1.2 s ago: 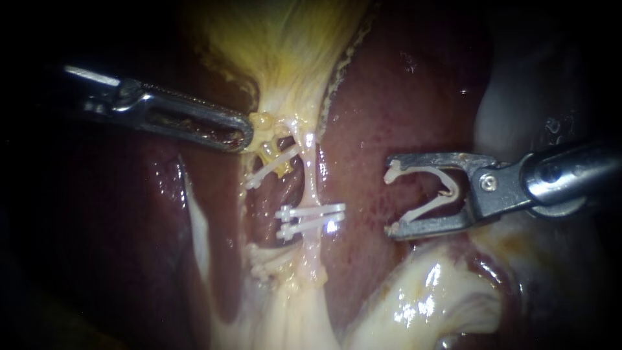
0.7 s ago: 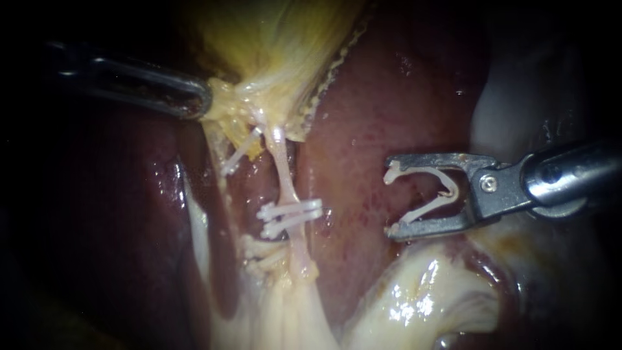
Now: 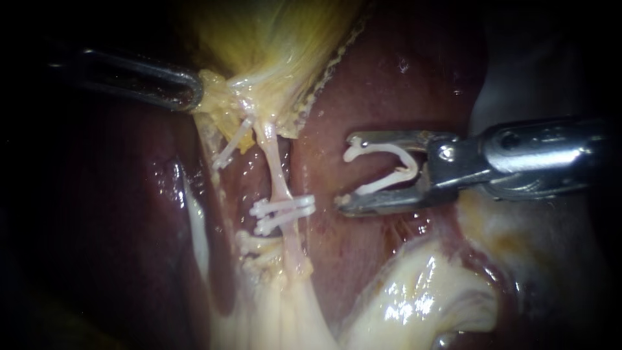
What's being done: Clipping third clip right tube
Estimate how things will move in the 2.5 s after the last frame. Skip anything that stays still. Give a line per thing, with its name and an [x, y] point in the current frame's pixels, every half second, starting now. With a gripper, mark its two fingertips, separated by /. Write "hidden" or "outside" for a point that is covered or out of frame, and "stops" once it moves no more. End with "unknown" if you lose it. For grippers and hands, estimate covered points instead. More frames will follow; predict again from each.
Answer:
white surgical clip: [382, 169] [332, 161] [298, 167] [275, 163] [267, 157] [262, 156]
right gripper: [348, 139]/[337, 204] [303, 138]/[289, 190] [272, 147]/[256, 191] [248, 147]/[235, 181] [237, 146]/[231, 172] [228, 152]/[224, 165]

